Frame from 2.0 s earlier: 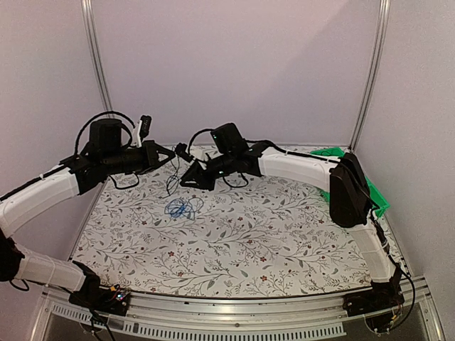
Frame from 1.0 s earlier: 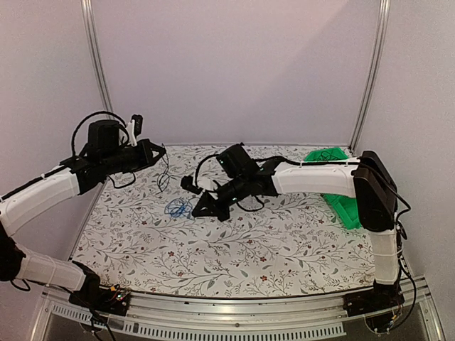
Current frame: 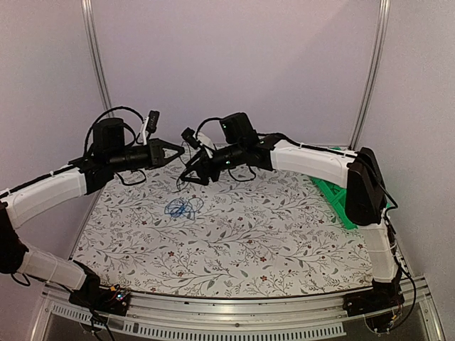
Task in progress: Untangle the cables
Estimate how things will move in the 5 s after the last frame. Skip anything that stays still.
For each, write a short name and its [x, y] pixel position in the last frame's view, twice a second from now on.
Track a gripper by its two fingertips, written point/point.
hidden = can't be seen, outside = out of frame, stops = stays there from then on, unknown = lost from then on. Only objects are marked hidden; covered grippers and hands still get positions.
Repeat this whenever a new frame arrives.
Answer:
black cable: [184, 173] [187, 174] [194, 177] [199, 180] [215, 162] [244, 151] [274, 149] [324, 162] [343, 173] [343, 182] [341, 185]
robot's left gripper: [184, 151]/[184, 151] [188, 154]/[188, 154] [196, 158]/[196, 158] [214, 172]/[219, 172] [240, 203]/[244, 205] [245, 236]/[248, 239] [237, 233]/[241, 237] [239, 226]/[244, 230] [238, 228]/[242, 231] [235, 227]/[239, 230] [217, 218]/[222, 221]
robot's right gripper: [183, 177]/[189, 166] [199, 171]/[204, 166] [196, 155]/[199, 152] [198, 157]/[198, 156] [214, 145]/[214, 144] [248, 123]/[249, 123] [293, 113]/[293, 113] [339, 134]/[339, 134] [350, 154]/[350, 154] [348, 175]/[349, 175] [348, 185]/[352, 182]

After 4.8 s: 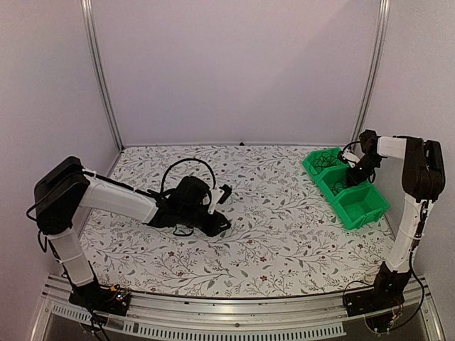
dark blue cable: hidden [183, 208] [183, 208] [183, 208] [183, 208] [183, 208] [196, 202] [192, 178] [213, 203] [212, 205] [210, 196]
light blue cable: hidden [183, 209] [183, 209] [183, 209] [183, 209] [183, 209] [198, 208] [193, 186] [215, 212] [213, 214] [213, 207]
robot's left gripper: [225, 223]/[229, 225] [190, 193]/[198, 194] [166, 206]/[172, 205] [160, 211]/[164, 209] [156, 211]/[161, 209] [159, 207]/[165, 205] [184, 204]/[191, 202] [196, 216]/[200, 215] [172, 196]/[181, 193] [185, 219]/[195, 214] [204, 210]/[208, 208]
robot's right gripper: [347, 184]/[350, 183] [359, 175]/[367, 169] [331, 156]/[339, 145] [235, 180]/[238, 169] [190, 227]/[192, 216] [188, 220]/[188, 220] [179, 182]/[179, 181] [183, 142]/[183, 141] [191, 159]/[191, 158] [190, 162]/[190, 161] [189, 162]/[189, 162]

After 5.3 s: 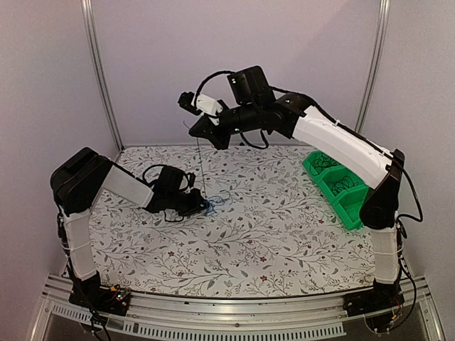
dark blue cable: [208, 190] [223, 141] [307, 128] [269, 186] [257, 211] [260, 221] [260, 221] [258, 218] [236, 190] [185, 160] [73, 184]
light blue cable: [213, 204] [210, 191] [303, 195] [297, 216] [282, 216] [279, 216] [280, 216] [285, 211] [303, 178] [294, 165] [310, 178]
robot's left gripper: [207, 206]/[207, 206] [197, 200]/[197, 200] [189, 199]/[191, 199] [204, 193]/[212, 196] [193, 194]/[202, 197] [235, 200]/[243, 202] [241, 216]/[248, 217] [233, 221]/[233, 221] [153, 192]/[153, 192] [94, 138]/[94, 138] [54, 109]/[54, 109]
robot's right gripper: [193, 131]/[193, 130] [246, 27]/[246, 27] outside [228, 120]/[229, 117] [258, 181]/[262, 169] [273, 200]/[278, 190] [274, 209]/[278, 204] [279, 198]/[279, 197] [316, 154]/[316, 153] [318, 148]/[319, 147] [319, 160]/[319, 160]

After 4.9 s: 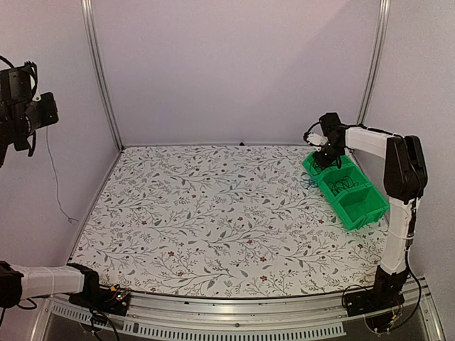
dark blue cable: [57, 183] [130, 186] [164, 192] [163, 209] stops
light blue cable: [309, 180] [311, 167] [312, 146] [315, 149] [294, 158] [290, 163] [285, 164] [282, 166] [281, 169] [281, 167] [281, 164]
robot's left gripper: [48, 107]/[49, 107] [104, 132]/[104, 132] [145, 158]/[146, 158] [191, 179]/[202, 180] [273, 166]/[284, 174] [275, 174]/[280, 176] [274, 172]/[279, 174] [263, 177]/[272, 179] [258, 181]/[266, 181] [257, 179]/[265, 177] [266, 174]/[271, 173]
robot's right gripper: [320, 162]/[320, 161] [312, 136]/[313, 136] [315, 114]/[316, 114] [313, 115]/[313, 115] [289, 125]/[289, 125] [281, 129]/[281, 129] stops

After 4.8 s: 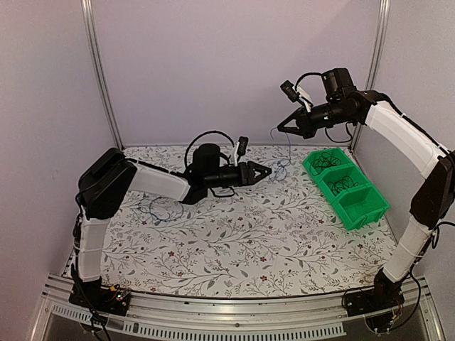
light blue cable: [281, 165] [280, 162] [280, 156] [292, 146] [300, 154] [296, 172] [281, 191] [277, 197] [275, 199] [276, 203] [284, 200]
robot's left gripper: [264, 172]/[270, 171] [268, 176]/[273, 174] [264, 185]/[264, 185] [246, 203]/[246, 203] [244, 199]/[244, 199] [245, 195]/[246, 195] [259, 190]/[259, 190] [260, 190]/[260, 190] [264, 185]/[264, 185] [264, 184]/[264, 184] [257, 183]/[261, 183]
robot's right gripper: [278, 129]/[278, 129] [278, 129]/[278, 129] [286, 104]/[286, 104] [325, 66]/[326, 66] [370, 64]/[371, 64] [327, 122]/[327, 122] [282, 166]/[282, 166] [277, 174]/[277, 174] [272, 185]/[275, 179] [270, 205]/[272, 194] [273, 189]/[273, 189]

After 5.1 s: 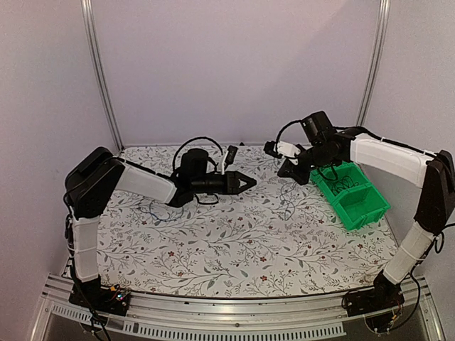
dark blue cable: [163, 209] [163, 209] [163, 209] [163, 209] [163, 209] [163, 209] [163, 209] [163, 209] [165, 209] [189, 209] [219, 208]
light blue cable: [287, 199] [326, 155] [358, 166] [359, 195] [359, 209] stops
robot's left gripper: [250, 183]/[255, 182] [243, 180]/[248, 180] [242, 181]/[248, 181] [241, 183]/[247, 183] [233, 183]/[239, 183] [202, 175]/[209, 174] [169, 181]/[178, 179] [143, 202]/[151, 199] [142, 204]/[144, 204] [169, 187]/[170, 187] [210, 168]/[210, 168]
robot's right gripper: [280, 174]/[280, 174] [324, 134]/[325, 134] [361, 146]/[362, 145] [362, 182]/[362, 182] [354, 203]/[354, 202] [356, 214]/[358, 213] [363, 180]/[370, 171] [312, 182]/[317, 171] [287, 193]/[290, 181] [275, 181]/[278, 171] [253, 180]/[256, 172]

